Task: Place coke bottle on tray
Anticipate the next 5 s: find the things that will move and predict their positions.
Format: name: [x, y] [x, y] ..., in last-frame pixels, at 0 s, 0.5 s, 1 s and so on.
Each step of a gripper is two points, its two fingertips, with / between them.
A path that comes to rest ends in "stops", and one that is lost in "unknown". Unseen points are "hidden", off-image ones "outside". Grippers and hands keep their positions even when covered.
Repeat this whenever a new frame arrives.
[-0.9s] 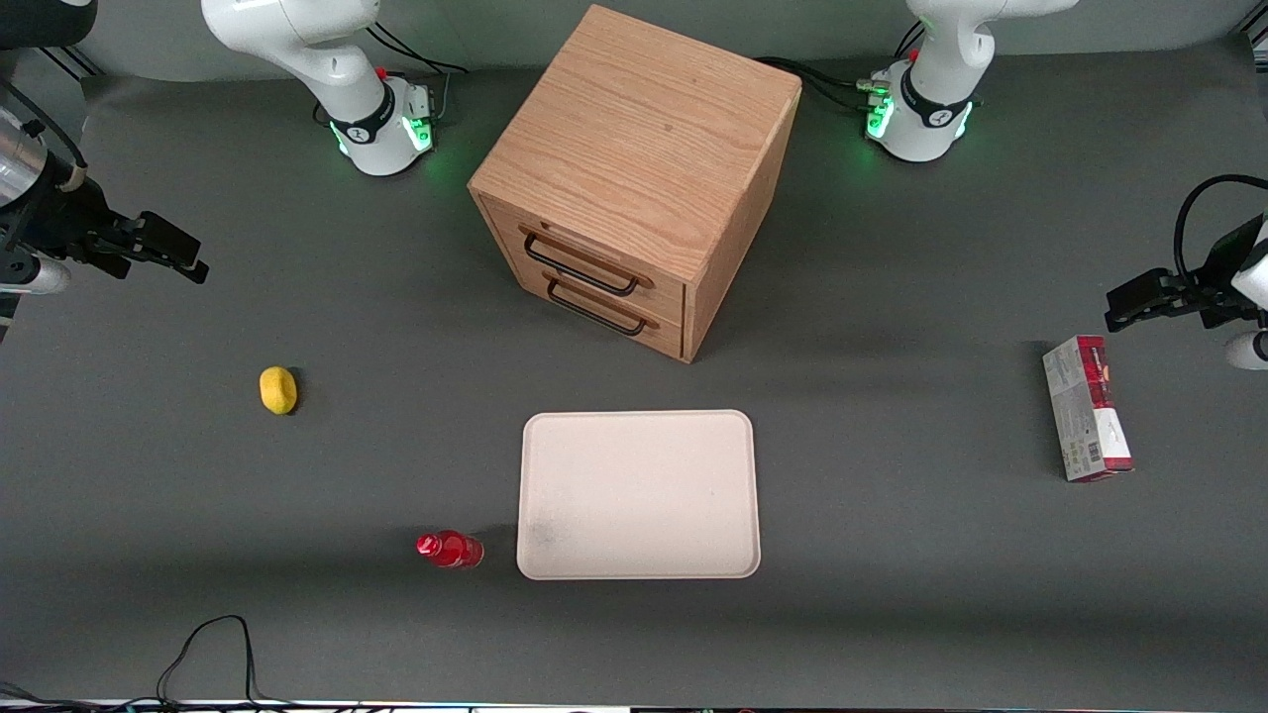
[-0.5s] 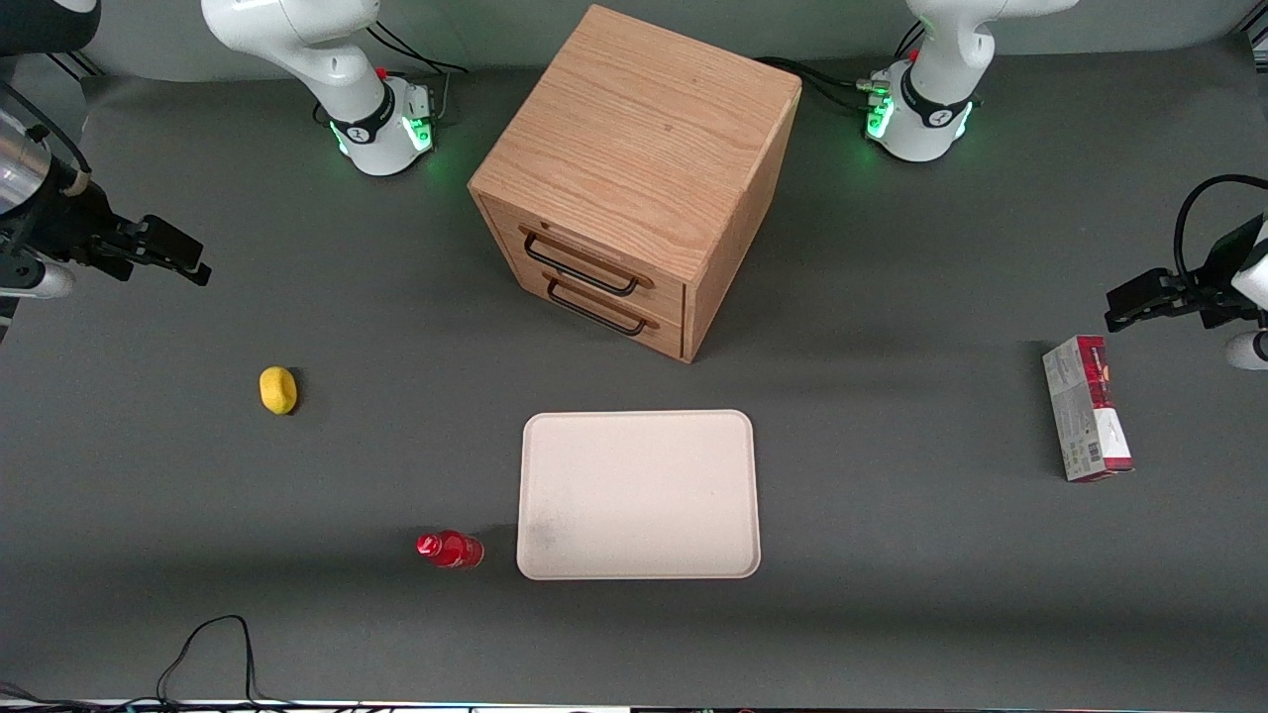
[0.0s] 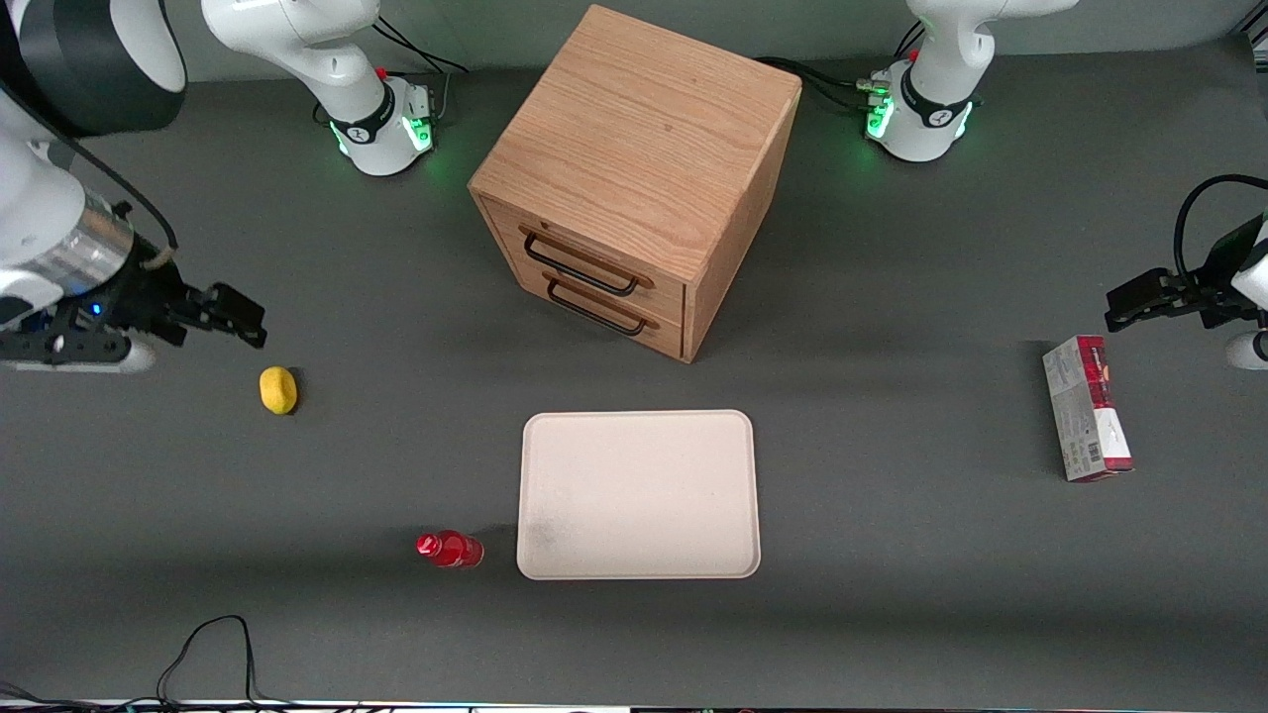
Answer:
red coke bottle: [450, 549] [450, 549] [450, 549] [450, 549] [450, 549] [450, 549] [450, 549] [422, 545] [454, 512] [505, 501] [528, 521]
gripper: [188, 345]/[262, 347] [283, 493]/[357, 487] [370, 547]/[438, 535] [401, 556]/[463, 542] [416, 565]/[472, 552] [414, 553]/[466, 540] [429, 551]/[452, 546] [408, 556]/[433, 553] [416, 496]/[444, 496] [473, 485]/[501, 485] [509, 515]/[533, 515]

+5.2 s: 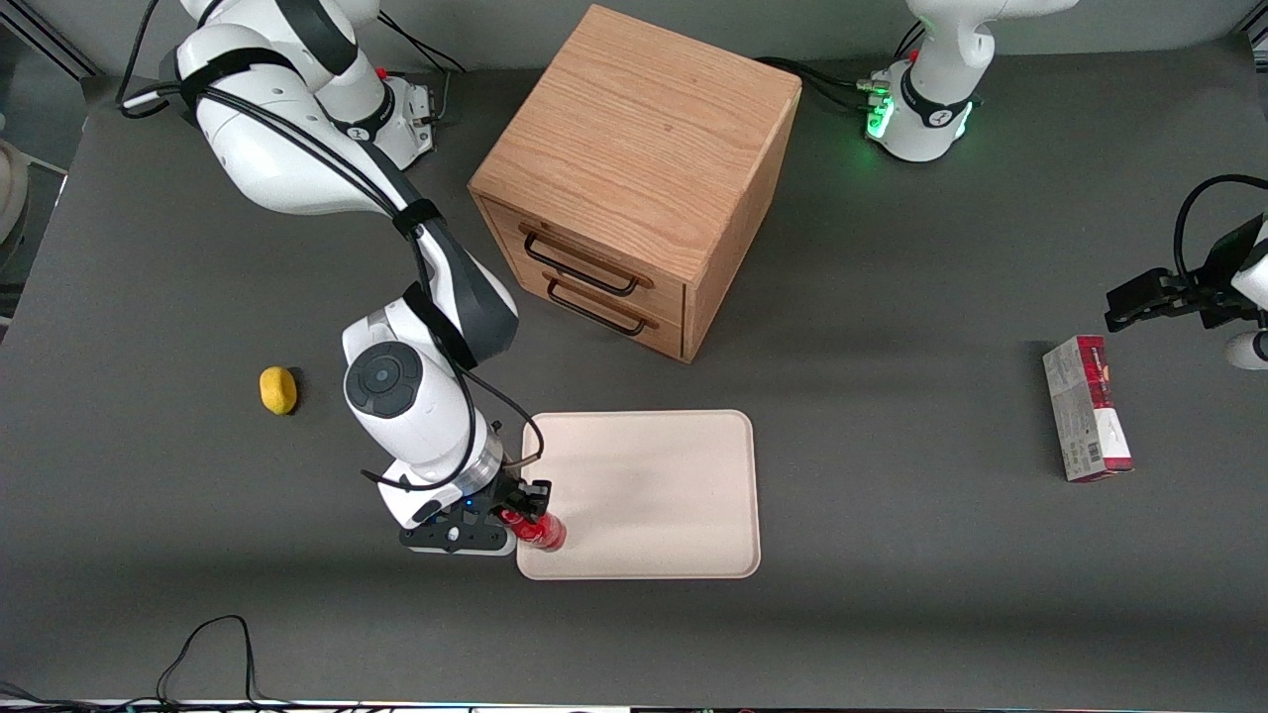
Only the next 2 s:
gripper: [511, 518]/[535, 518] [506, 521]/[529, 522] [495, 523]/[549, 525] [437, 505]/[502, 508] [208, 363]/[281, 363]

